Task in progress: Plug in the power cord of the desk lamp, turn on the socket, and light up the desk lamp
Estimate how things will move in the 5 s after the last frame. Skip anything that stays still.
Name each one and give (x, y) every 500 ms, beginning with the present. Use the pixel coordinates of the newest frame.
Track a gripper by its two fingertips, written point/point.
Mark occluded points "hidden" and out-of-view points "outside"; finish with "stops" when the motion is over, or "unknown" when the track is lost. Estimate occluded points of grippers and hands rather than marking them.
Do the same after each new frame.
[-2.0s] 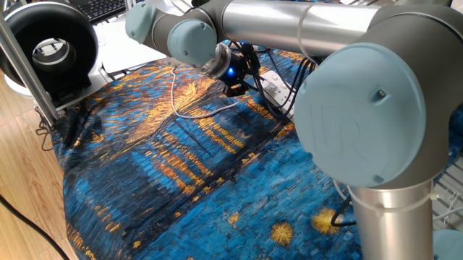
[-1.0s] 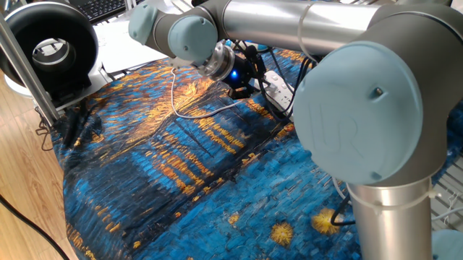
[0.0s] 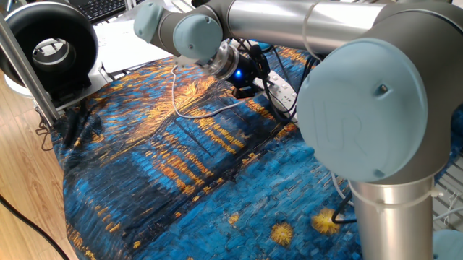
white power plug with cord: (255, 95) (258, 96) (262, 96) (264, 94) (259, 87) (257, 84) (260, 83) (258, 88) (260, 88) (262, 88) (263, 96)
gripper: (267, 92)/(273, 84) (270, 94)/(276, 87) (274, 97)/(280, 90) (278, 96)/(279, 96) (265, 92)/(266, 92) (256, 85)/(256, 84) (259, 83)/(259, 82) (255, 89)/(256, 88) (253, 88)/(253, 88) (264, 82)/(264, 81) (261, 96)/(262, 96)

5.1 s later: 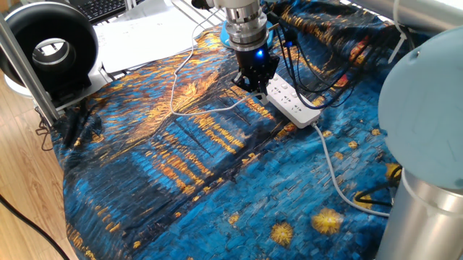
white power plug with cord: (263, 99) (263, 100) (260, 103) (259, 103) (259, 103) (260, 100) (263, 86) (266, 79) (268, 73) (271, 71) (272, 72)
gripper: (262, 97)/(262, 97) (260, 99)/(261, 99) (258, 101)/(258, 101) (259, 99)/(259, 98) (257, 103)/(258, 103) (258, 95)/(258, 95) (263, 82)/(263, 82) (257, 79)/(258, 79) (262, 70)/(262, 70) (270, 69)/(271, 69) (272, 72)/(273, 72)

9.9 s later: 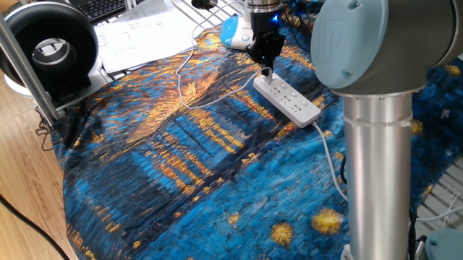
gripper: (265, 74)/(265, 74) (263, 73)/(264, 73) (261, 72)/(262, 72) (260, 72)/(260, 72) (261, 74)/(261, 73) (265, 73)/(265, 73) (265, 71)/(269, 68) (262, 72)/(269, 67) (264, 68)/(270, 63) (265, 64)/(271, 59) (267, 61)/(272, 56)

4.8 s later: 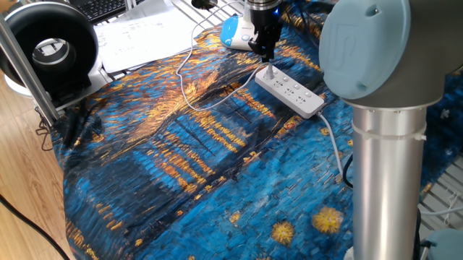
gripper: (265, 63)/(271, 58) (268, 58)/(273, 53) (271, 56)/(275, 51) (276, 61)/(276, 61) (276, 63)/(276, 63) (275, 67)/(276, 66) (275, 69)/(276, 69) (275, 72)/(276, 72) stops

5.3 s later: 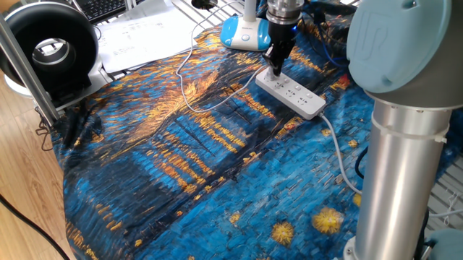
gripper: (276, 74)/(276, 74) (277, 76)/(277, 75) (278, 74)/(278, 74) (277, 69)/(277, 69) (277, 64)/(278, 64) (279, 62)/(279, 62) (282, 60)/(282, 59) (280, 53)/(281, 53) (278, 48)/(278, 48) (274, 38)/(274, 38) (265, 34)/(266, 34)

